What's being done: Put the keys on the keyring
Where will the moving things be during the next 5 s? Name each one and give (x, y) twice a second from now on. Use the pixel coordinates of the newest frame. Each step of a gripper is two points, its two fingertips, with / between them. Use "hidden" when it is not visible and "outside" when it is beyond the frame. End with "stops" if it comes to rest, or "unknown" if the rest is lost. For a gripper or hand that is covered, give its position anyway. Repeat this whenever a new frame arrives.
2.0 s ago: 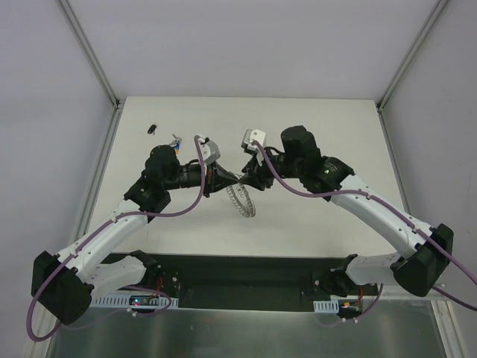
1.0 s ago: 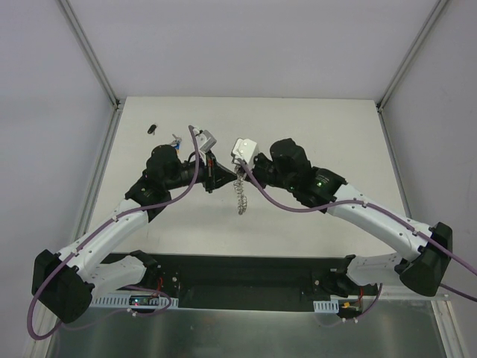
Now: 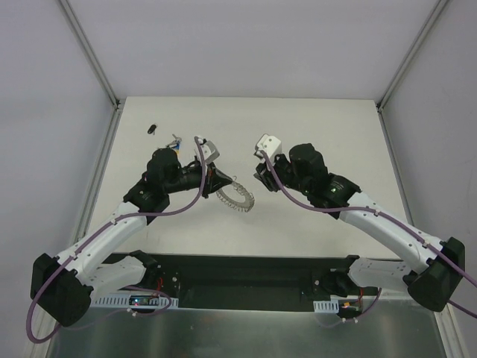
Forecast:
metal disc with keyrings: (235, 196) (227, 210) (239, 206) (250, 201) (257, 198) stops
robot's left gripper: (232, 179)/(233, 179) (227, 195)/(228, 196) (225, 202)/(225, 203) (241, 202)/(241, 202) (237, 204)/(238, 205) (231, 203)/(237, 209) (227, 202)/(234, 206) (236, 210)/(239, 211) (241, 209)/(245, 211) stops
robot's right gripper: (255, 175)/(259, 168) (249, 185)/(254, 178) (258, 187)/(264, 181) (278, 187)/(284, 183) (275, 191)/(282, 187) (272, 191)/(278, 187) (271, 193)/(277, 189) (271, 194)/(277, 190) (272, 198)/(278, 194) stops

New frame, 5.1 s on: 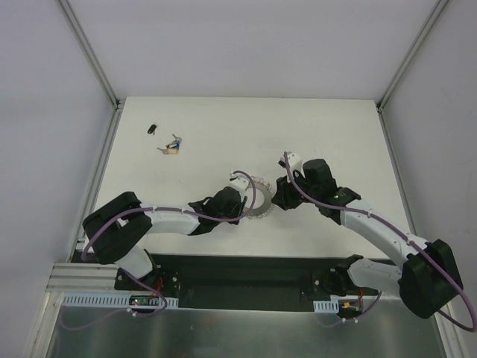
metal disc with keyrings: (254, 198) (252, 198) (250, 204) (247, 204) stops
robot's left gripper: (238, 209)/(243, 211) (238, 207)/(238, 207) (236, 217)/(237, 217) (231, 216)/(235, 218) (232, 210)/(237, 212) (226, 217)/(230, 218) (229, 217)/(234, 218) (233, 217)/(238, 218) (231, 220)/(235, 222) (234, 219)/(236, 220) (230, 218)/(231, 218)

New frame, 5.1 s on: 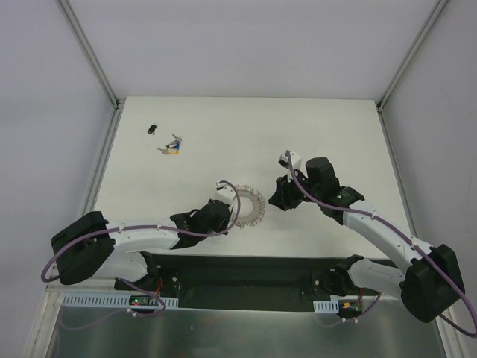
key with red tag: hidden hidden (318, 189) (318, 189) (318, 189) (318, 189) (318, 189) (318, 189) (318, 189) (317, 189) (300, 183)
robot's left gripper: (229, 217)/(229, 217) (225, 202)/(226, 203) (238, 202)/(239, 202) (239, 200)/(239, 201) (237, 202)/(237, 202) (236, 203)/(237, 203) (236, 202)/(237, 203) (236, 203)/(236, 204) (236, 202)/(237, 203) (236, 202)/(237, 202) (238, 197)/(238, 198)
robot's right gripper: (269, 200)/(275, 196) (280, 191)/(288, 187) (307, 187)/(317, 187) (316, 184)/(322, 184) (316, 182)/(320, 181) (316, 184)/(319, 184) (315, 184)/(318, 183) (316, 182)/(318, 181) (316, 181)/(318, 180) (316, 181)/(316, 181) (304, 172)/(304, 172)

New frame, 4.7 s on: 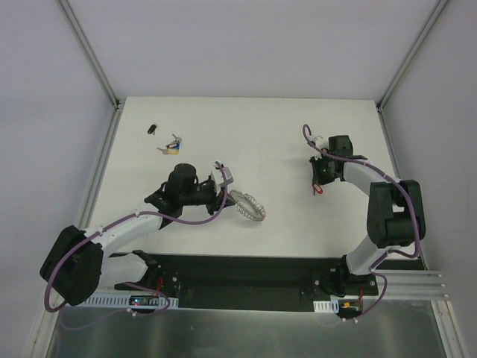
metal disc with keyrings: (247, 205) (240, 208) (258, 201) (258, 202) (254, 201) (256, 201) (258, 201) stops
key with red tag: (317, 189) (289, 180) (278, 194) (274, 198) (269, 197) stops
robot's left gripper: (236, 201)/(237, 201) (241, 195)/(241, 196) (254, 190)/(254, 190) (259, 189)/(259, 190) (262, 188)/(262, 189) stops
robot's right gripper: (314, 181)/(314, 181) (292, 173)/(292, 173) (280, 188)/(280, 188) (275, 194)/(275, 194) (271, 192)/(271, 192) (271, 188)/(271, 188) stops

